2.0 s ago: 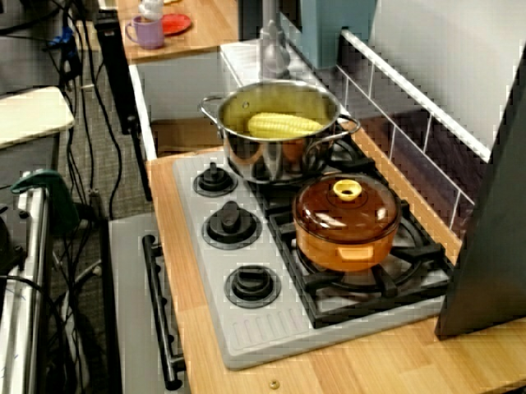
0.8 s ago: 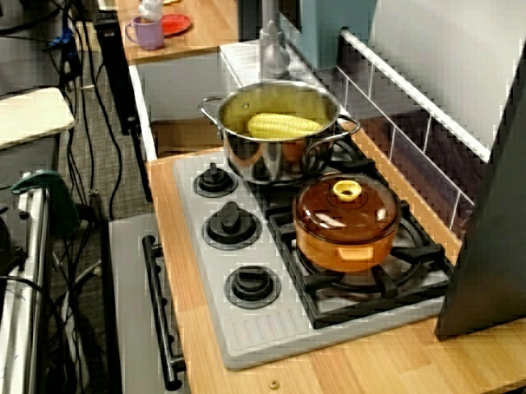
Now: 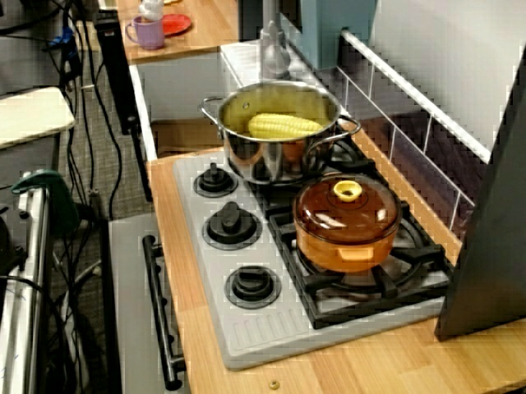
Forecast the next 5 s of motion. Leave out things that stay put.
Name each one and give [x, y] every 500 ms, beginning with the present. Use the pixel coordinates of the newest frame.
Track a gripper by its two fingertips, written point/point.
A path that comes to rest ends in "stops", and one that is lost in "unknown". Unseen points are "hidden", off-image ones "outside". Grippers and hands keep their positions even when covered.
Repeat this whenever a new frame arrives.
black robot gripper: outside [99, 96]/[87, 76] [196, 129]/[179, 102] [284, 149]/[261, 117] [348, 162]/[321, 126] [358, 175]/[331, 143] [361, 195]/[333, 165] [363, 200]/[334, 169] [364, 213]/[336, 176] [361, 214]/[340, 186] [355, 208]/[346, 195]

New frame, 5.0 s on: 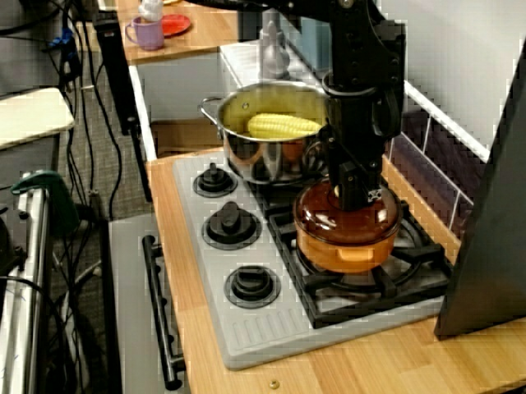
glass lid with yellow knob: [348, 209] [341, 195] [330, 173] [308, 145] [278, 113] [249, 85] [223, 77] [225, 87] [210, 90] [212, 92] [215, 93]
orange pot: [348, 225] [343, 226] [339, 226] stops
black robot gripper: [355, 208]/[346, 195] [348, 193]/[339, 182] [338, 168]/[329, 157] [316, 139]/[307, 129] [285, 107]/[278, 98] [255, 80]/[248, 72] [226, 74]/[219, 66] [230, 85]/[224, 77] [214, 87]/[208, 79] [216, 88]/[210, 80] [219, 89]/[213, 81]

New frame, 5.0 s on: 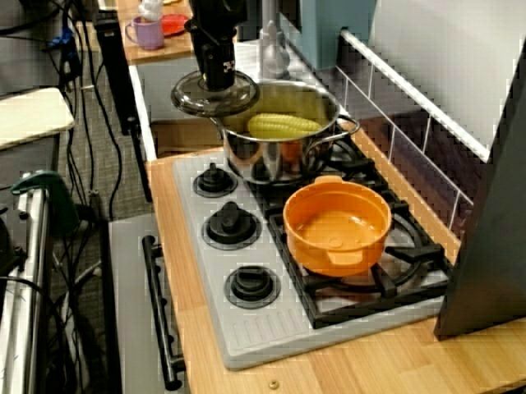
glass lid with yellow knob: [215, 93] [221, 95] [224, 98] [224, 100] [224, 103] [199, 122] [129, 172] hidden [144, 389] stops
black robot gripper: [219, 89]/[213, 81] [225, 92]/[219, 84] [228, 94]/[222, 86] [229, 96]/[220, 86] [232, 101]/[210, 81] [234, 94]/[213, 74] [239, 88]/[217, 67] [257, 90]/[235, 68] [284, 93]/[263, 69] [304, 151]/[273, 117] [301, 188]/[260, 150]

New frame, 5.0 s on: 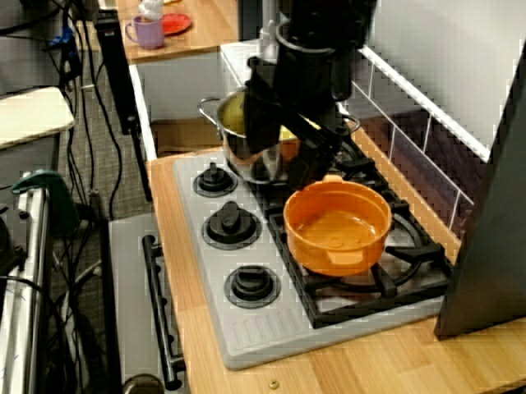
orange pot: [337, 227] [337, 227] [337, 227] [337, 227] [337, 227] [337, 227] [337, 227] [337, 227] [337, 227] [335, 219] [327, 197]
black robot gripper: [301, 188]/[260, 150] [270, 187]/[223, 161] [284, 178]/[232, 159] [302, 191]/[249, 173] [321, 213]/[268, 194] [325, 220]/[271, 201] [321, 224]/[268, 204] [315, 227]/[267, 207] [306, 233]/[272, 216] [293, 214]/[280, 207] [288, 186]/[273, 180]

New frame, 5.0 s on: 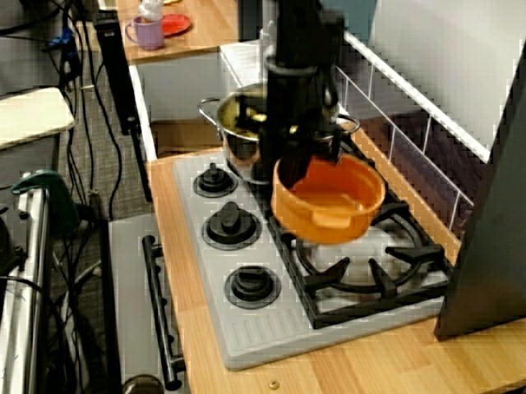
orange pot: [327, 197] [332, 154] [338, 103] [335, 92] [332, 82] [331, 77] [331, 78] [304, 64] [276, 49] [261, 44] [256, 33]
black robot gripper: [288, 186]/[273, 180] [295, 142]/[280, 134] [307, 89]/[293, 80] [313, 77]/[302, 67] [320, 65]/[311, 54] [322, 60]/[314, 50] [322, 61]/[314, 50] [293, 48]/[286, 39] [265, 36]/[259, 28] [247, 33]/[242, 25] [241, 21]/[235, 14]

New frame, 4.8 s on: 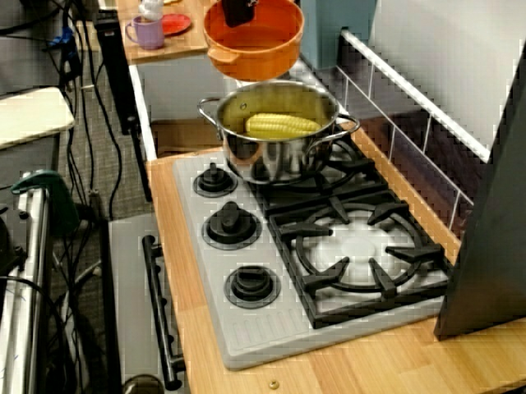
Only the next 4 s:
orange pot: [254, 37] [259, 28] [260, 18] [260, 15] [259, 16] [279, 28] [302, 44] [321, 65] [340, 92]
black robot gripper: [239, 25]/[233, 18] [243, 15]/[237, 8] [242, 3]/[237, 0] outside [242, 1]/[237, 0] [263, 14]/[257, 9] [287, 34]/[280, 26] [306, 54]/[298, 46] [321, 79]/[311, 70]

